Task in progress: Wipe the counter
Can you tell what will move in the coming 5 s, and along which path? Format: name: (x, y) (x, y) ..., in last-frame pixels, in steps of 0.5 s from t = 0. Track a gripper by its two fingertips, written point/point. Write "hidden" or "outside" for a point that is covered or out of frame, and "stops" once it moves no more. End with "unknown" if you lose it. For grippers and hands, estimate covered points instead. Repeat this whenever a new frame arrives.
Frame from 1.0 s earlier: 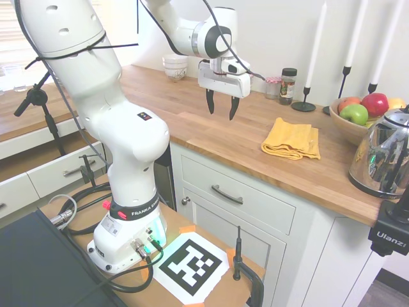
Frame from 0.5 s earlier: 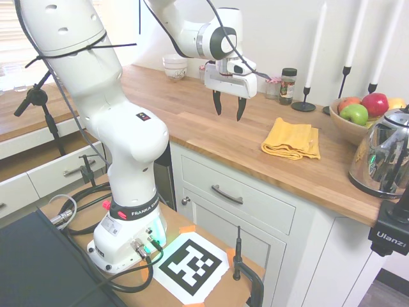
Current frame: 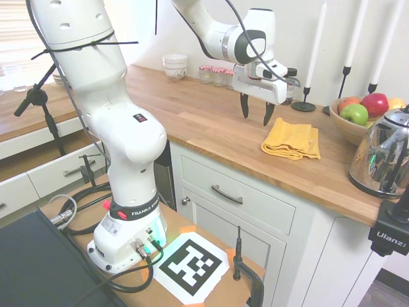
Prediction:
yellow folded cloth: (292, 139) (292, 139) (292, 139) (292, 139) (292, 139) (291, 138) (290, 138) (271, 128) (250, 121) (229, 115) (208, 110)
gripper: (264, 122)/(247, 115) (296, 134)/(277, 125) (302, 143)/(284, 133) (302, 146)/(284, 135) (301, 145)/(287, 137) (296, 143)/(289, 139) (292, 140)/(292, 140) (281, 133)/(280, 132) (248, 117)/(248, 117) (218, 111)/(217, 111) (211, 109)/(210, 109)

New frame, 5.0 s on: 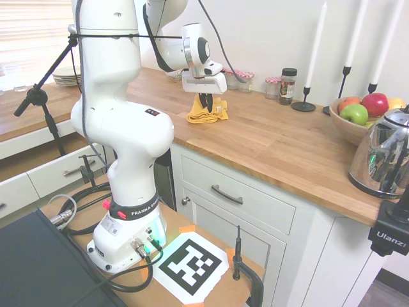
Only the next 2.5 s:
yellow folded cloth: (208, 110) (238, 118) (269, 126) (291, 132) (296, 135) (298, 137)
gripper: (211, 109)/(210, 109) (238, 114)/(238, 114) (275, 126)/(274, 126) (293, 135)/(292, 135) (298, 138)/(298, 137) (303, 140)/(297, 137)

